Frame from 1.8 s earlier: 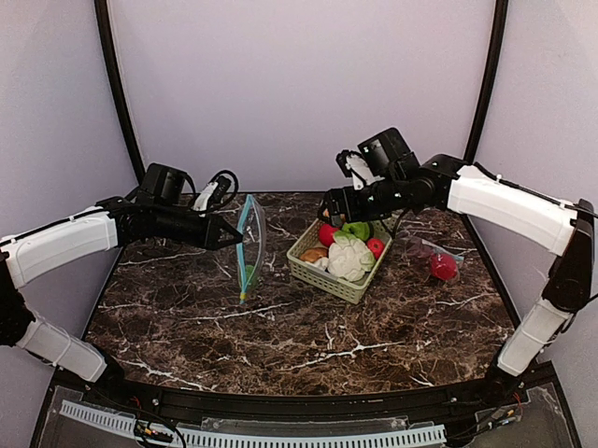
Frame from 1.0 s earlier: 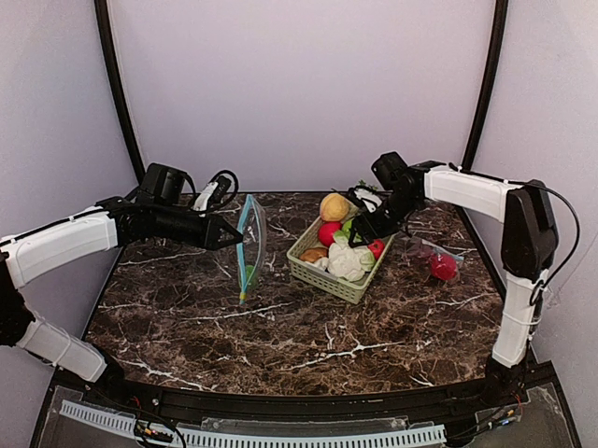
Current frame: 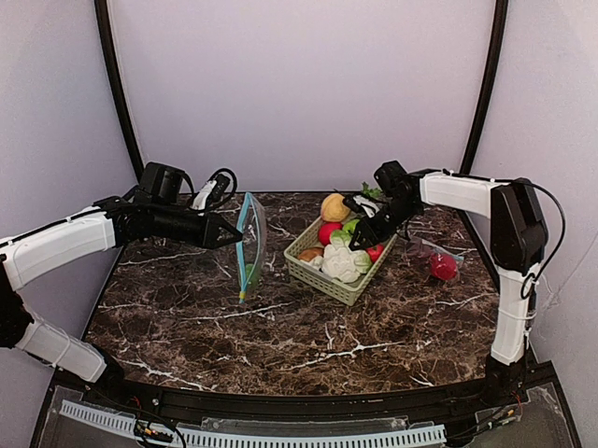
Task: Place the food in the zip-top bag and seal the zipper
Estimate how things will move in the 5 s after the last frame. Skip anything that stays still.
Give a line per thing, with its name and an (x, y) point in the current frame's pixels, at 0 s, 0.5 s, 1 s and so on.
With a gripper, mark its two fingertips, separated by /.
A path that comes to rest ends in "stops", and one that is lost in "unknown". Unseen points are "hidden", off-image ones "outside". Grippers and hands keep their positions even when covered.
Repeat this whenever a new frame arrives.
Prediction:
clear zip-top bag with blue zipper: (249, 247) (249, 247) (249, 247) (249, 247) (250, 251) (256, 265) (258, 279) (262, 291) (272, 295) (273, 296) (258, 293)
white cauliflower with green leaves: (346, 258) (346, 253) (342, 229) (329, 206) (288, 213) (256, 244) (248, 256) (244, 266) (269, 267) (280, 262) (274, 276)
green cucumber: (250, 276) (250, 276) (250, 276) (250, 276) (253, 281) (263, 295) (262, 308) (262, 320) (270, 322) (280, 316) (257, 317)
left gripper: (243, 235)/(243, 239) (243, 235)/(243, 239) (242, 235)/(242, 238) (241, 235)/(241, 238) (243, 238)/(243, 242) (242, 245)/(242, 249) (240, 254)/(239, 258) (239, 264)/(238, 268) (251, 273)/(250, 276) (258, 272)/(257, 275) (256, 265)/(255, 269)
right gripper: (350, 244)/(352, 248) (353, 240)/(355, 244) (351, 217)/(353, 222) (340, 194)/(342, 199) (301, 200)/(303, 205) (269, 229)/(270, 234) (261, 240)/(262, 245) (257, 250)/(258, 255) (279, 251)/(280, 256) (291, 250)/(292, 255) (280, 260)/(281, 266)

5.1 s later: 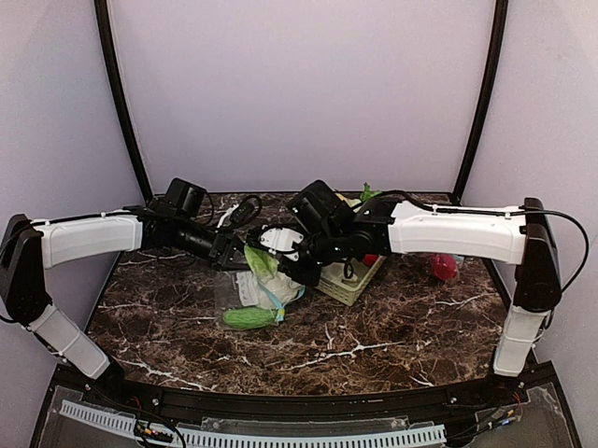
clear zip-top bag with blue zipper: (254, 292) (252, 289) (252, 284) (256, 282) (261, 280) (279, 282) (276, 278) (272, 278) (273, 278) (272, 277) (297, 263)
white cauliflower with green leaves: (272, 280) (270, 279) (269, 275) (268, 272) (267, 269) (291, 269) (287, 267) (283, 269) (284, 269) (285, 268) (298, 262)
green cucumber: (250, 317) (244, 312) (244, 305) (254, 306) (264, 306) (292, 309) (286, 306) (278, 310) (278, 310) (276, 309) (296, 295)
left gripper: (256, 263)/(255, 267) (259, 256)/(258, 259) (260, 251)/(259, 255) (270, 248)/(269, 252) (281, 245)/(280, 248) (284, 240)/(283, 244) (283, 238)/(282, 242) (282, 238)/(281, 242) (282, 238)/(281, 242) (280, 239)/(279, 243) (268, 244)/(266, 248)
right gripper: (278, 263)/(278, 269) (277, 261)/(278, 266) (278, 255)/(278, 261) (277, 246)/(282, 255) (277, 236)/(285, 250) (287, 233)/(309, 247) (326, 230)/(346, 239) (308, 239)/(327, 247) (298, 241)/(313, 246) (297, 239)/(302, 243) (309, 236)/(312, 241)

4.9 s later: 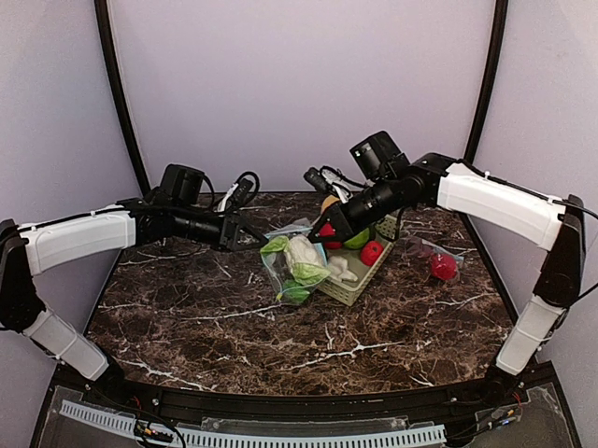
clear zip-top bag with blue zipper: (296, 261) (299, 275) (299, 273) (300, 273) (301, 274) (301, 274) (301, 274) (301, 273) (297, 274) (291, 282) (293, 291)
white cauliflower with green leaves: (298, 259) (300, 276) (300, 274) (300, 275) (301, 276) (302, 277) (303, 278) (302, 277) (299, 275) (293, 283) (293, 292)
green cucumber: (296, 292) (298, 312) (295, 308) (295, 308) (295, 309) (296, 311) (298, 312) (297, 308) (287, 302) (272, 307) (276, 321)
left gripper: (268, 241)/(267, 245) (264, 266)/(262, 271) (278, 277)/(277, 283) (284, 274)/(283, 280) (290, 275)/(289, 280) (292, 282)/(291, 287) (296, 287)/(295, 292) (295, 283)/(294, 287) (280, 272)/(279, 277) (269, 270)/(268, 275) (280, 263)/(278, 270)
right gripper: (308, 236)/(311, 241) (313, 235)/(315, 240) (314, 232)/(316, 235) (315, 231)/(316, 235) (316, 232)/(318, 235) (317, 234)/(319, 238) (318, 235)/(320, 239) (323, 234)/(325, 237) (328, 236)/(330, 240) (324, 246)/(326, 250) (315, 253)/(317, 258)

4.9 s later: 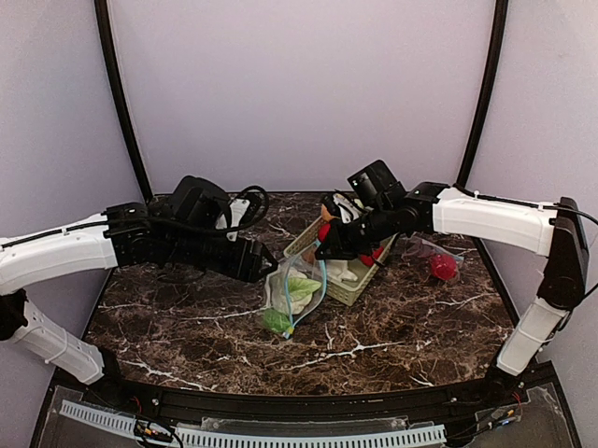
clear zip-top bag with blue zipper: (293, 291) (293, 291) (287, 286) (276, 278) (262, 269) (256, 273) (251, 276) stops
white cauliflower with green leaves: (293, 292) (293, 292) (288, 288) (278, 282) (264, 271) (259, 274) (254, 276) stops
green cucumber: (276, 321) (276, 321) (269, 314) (259, 303) (243, 290) (236, 292) (229, 295) (229, 295) (229, 295) (229, 294) (235, 297)
yellow-orange peach: (335, 208) (335, 208) (335, 208) (335, 208) (335, 208) (335, 208) (335, 208) (335, 209) (334, 204) (331, 183) (280, 240)
left gripper: (278, 263)/(277, 270) (290, 263)/(288, 268) (286, 255)/(284, 260) (271, 242)/(269, 247) (255, 232)/(253, 236) (251, 239)/(249, 243) (247, 246)/(245, 250) stops
right gripper: (315, 253)/(317, 258) (315, 253)/(317, 258) (324, 241)/(328, 247) (338, 221)/(347, 230) (345, 206)/(356, 216) (334, 205)/(347, 213) (324, 204)/(338, 210) (323, 206)/(337, 212) (323, 201)/(334, 209) (321, 179)/(325, 188) (272, 232)/(270, 245)

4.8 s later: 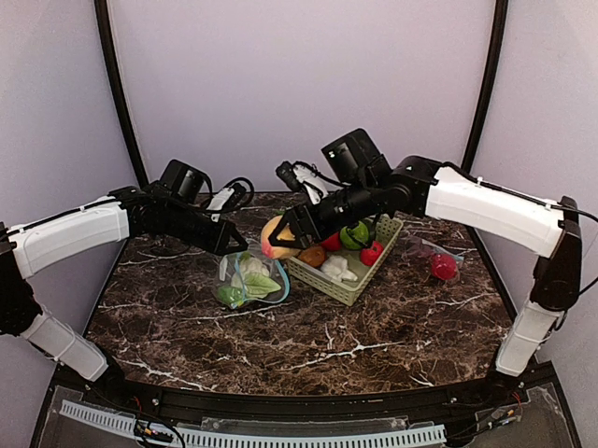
clear zip-top bag with blue zipper: (251, 277) (256, 281) (261, 284) (259, 288) (257, 293) (256, 295) (254, 292) (251, 290) (251, 289) stops
white cauliflower with green leaves: (255, 276) (257, 278) (259, 280) (257, 285) (254, 291) (253, 293) (253, 292) stops
green cucumber: (231, 296) (243, 299) (256, 303) (258, 308) (258, 314) (259, 315) (247, 313) (233, 310) stops
yellow-orange peach: (281, 237) (277, 246) (273, 256) (271, 261) (270, 266) (272, 271) (269, 275) (266, 280) (271, 284) (276, 284) (276, 279)
left gripper: (249, 245)/(247, 249) (252, 247)/(251, 250) (256, 248)/(255, 252) (258, 251)/(257, 255) (259, 255)/(258, 259) (260, 257)/(260, 261) (259, 256)/(258, 259) (257, 253)/(256, 257) (256, 252)/(256, 256) stops
right gripper: (274, 230)/(272, 243) (268, 237)/(267, 249) (263, 245)/(262, 256) (261, 250)/(264, 260) (260, 255)/(267, 263) (259, 260)/(266, 268) (257, 264)/(260, 274) (254, 267)/(253, 280) (252, 265)/(251, 277) (251, 262)/(252, 272) (284, 254)/(297, 263)

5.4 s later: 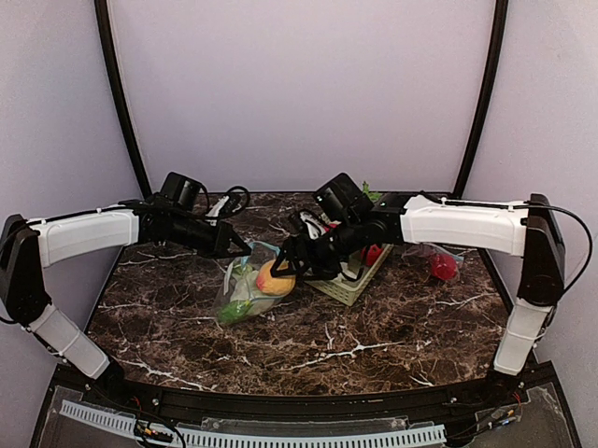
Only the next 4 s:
clear zip-top bag with blue zipper: (251, 285) (251, 292) (253, 301) (259, 302) (263, 304) (263, 305) (264, 305) (266, 307) (268, 302)
white cauliflower with green leaves: (249, 289) (247, 295) (247, 297) (253, 300) (256, 302) (257, 302) (257, 303) (258, 303) (263, 301)
green cucumber: (235, 311) (230, 315) (234, 319) (247, 324) (255, 327) stops
yellow-orange peach: (276, 278) (270, 287) (285, 303) (316, 318) (330, 331) (323, 337) (327, 332) stops
left gripper: (251, 250)/(250, 254) (248, 243)/(248, 249) (242, 244)/(242, 252) (243, 265)/(243, 272) (263, 274)/(262, 281) (303, 271)/(301, 278) (311, 286)/(306, 294) (312, 286)/(308, 292) (301, 280)/(297, 285)
right gripper: (276, 261)/(272, 274) (265, 262)/(262, 273) (259, 262)/(258, 271) (264, 260)/(268, 268) (284, 264)/(291, 272) (324, 270)/(331, 280) (341, 257)/(347, 269) (343, 265)/(349, 275) (343, 283)/(351, 292)

